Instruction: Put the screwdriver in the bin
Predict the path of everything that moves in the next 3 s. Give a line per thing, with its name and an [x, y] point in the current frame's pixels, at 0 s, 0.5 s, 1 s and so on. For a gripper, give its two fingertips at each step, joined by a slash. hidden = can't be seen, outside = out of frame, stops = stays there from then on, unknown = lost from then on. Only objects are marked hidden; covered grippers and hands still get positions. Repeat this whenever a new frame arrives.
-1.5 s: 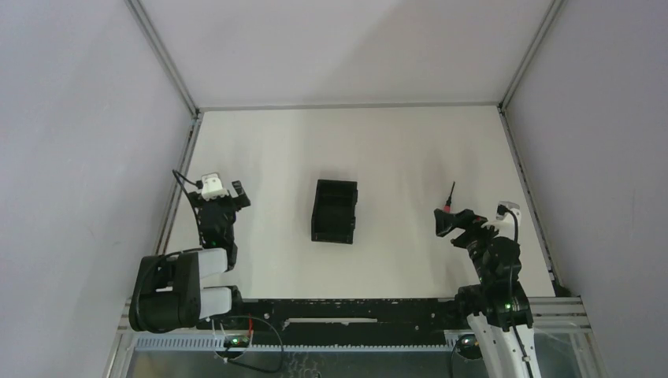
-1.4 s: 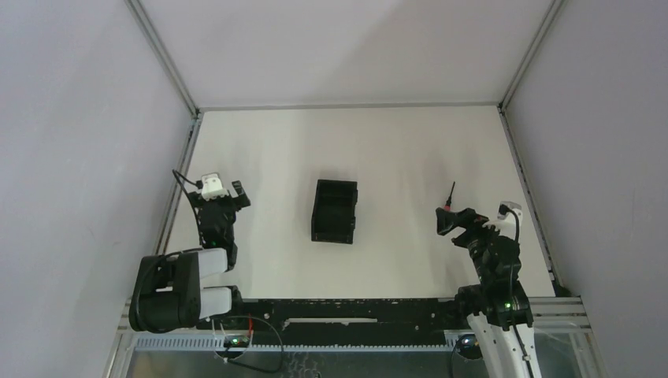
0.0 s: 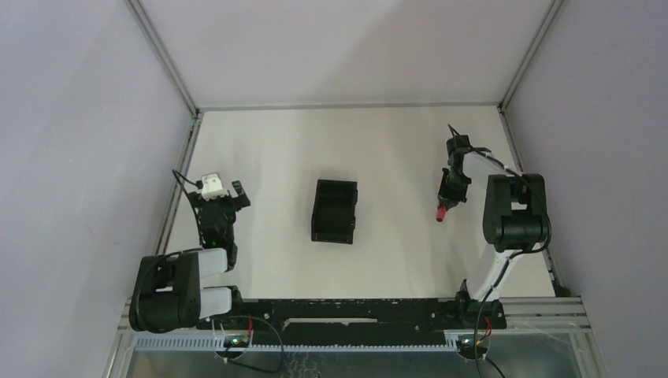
red-handled screwdriver: [447, 202] [451, 188] [344, 196] [333, 212] stops
right gripper: [440, 203]/[451, 206] [445, 187]/[456, 190] [340, 198]/[352, 196] [329, 214]/[340, 210] [329, 217]/[340, 213] [331, 203]/[355, 198] [372, 203]/[396, 200]

